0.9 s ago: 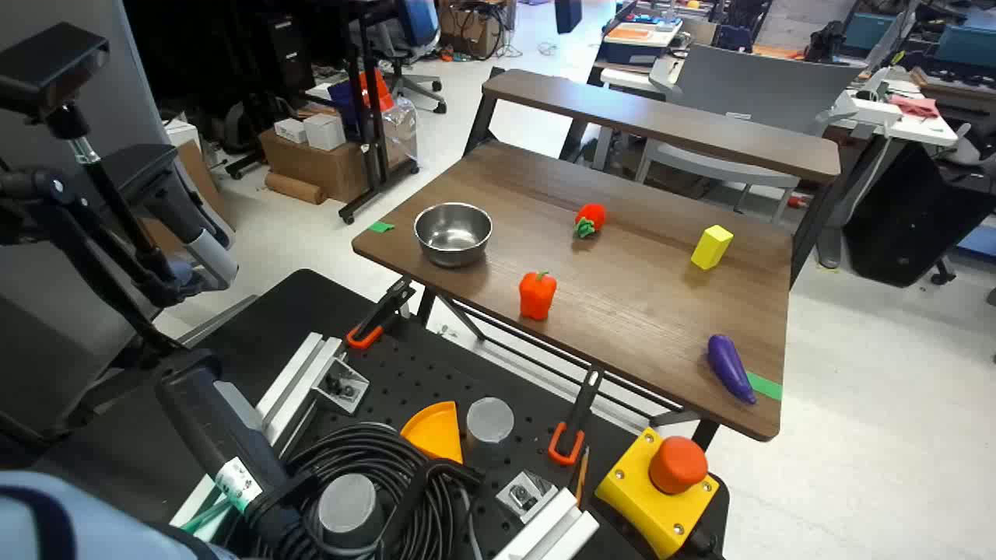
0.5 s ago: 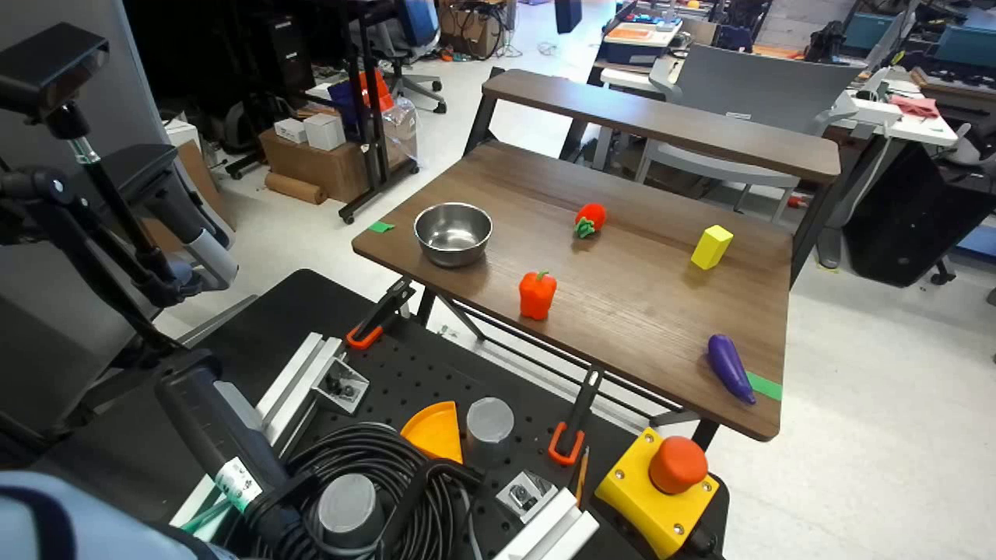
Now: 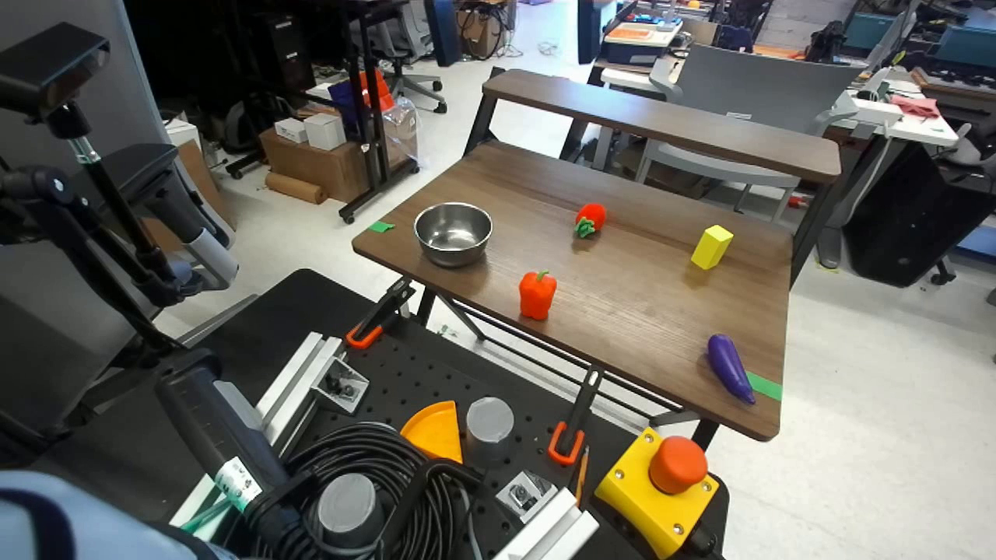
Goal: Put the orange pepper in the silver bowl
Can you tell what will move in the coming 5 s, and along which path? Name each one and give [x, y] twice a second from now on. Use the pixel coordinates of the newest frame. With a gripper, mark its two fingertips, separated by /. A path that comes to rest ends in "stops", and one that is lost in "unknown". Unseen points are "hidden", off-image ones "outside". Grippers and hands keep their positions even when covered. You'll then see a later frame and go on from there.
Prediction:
orange bell pepper: [537, 296] [537, 296] [537, 296] [537, 296] [537, 296] [537, 296] [531, 280] [524, 261] [498, 210] [473, 176] [457, 206]
gripper: [591, 58]/[462, 63] [626, 149]/[527, 134] [606, 206]/[531, 191] [581, 253]/[517, 238] [570, 278]/[507, 262] [566, 289]/[506, 273] [550, 292]/[518, 283] [543, 258]/[512, 248] [523, 175]/[494, 164] [487, 180]/[460, 166] [472, 213]/[446, 200]

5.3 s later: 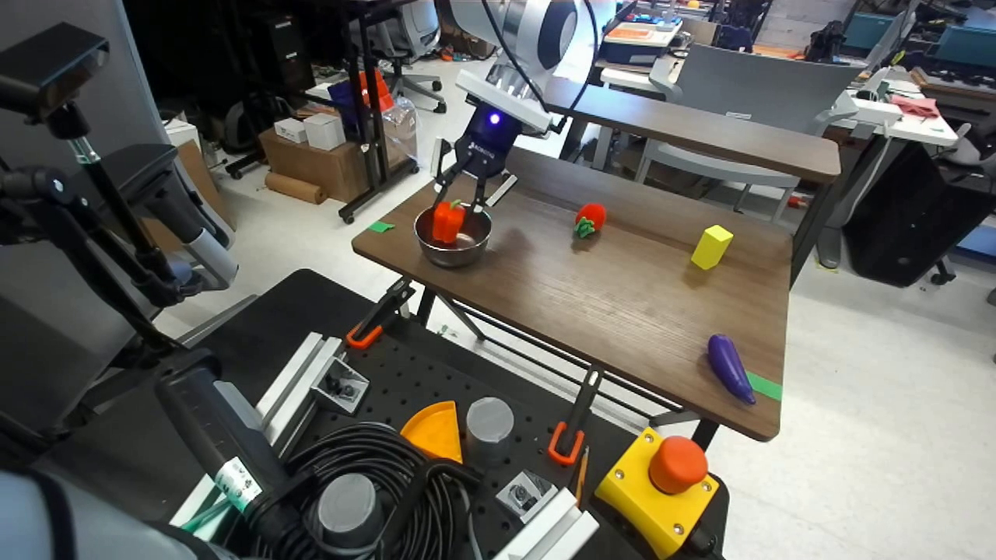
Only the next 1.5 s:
gripper: [463, 225]/[437, 213] [465, 227]/[439, 218] [483, 227]/[436, 214] [472, 202]/[416, 188]

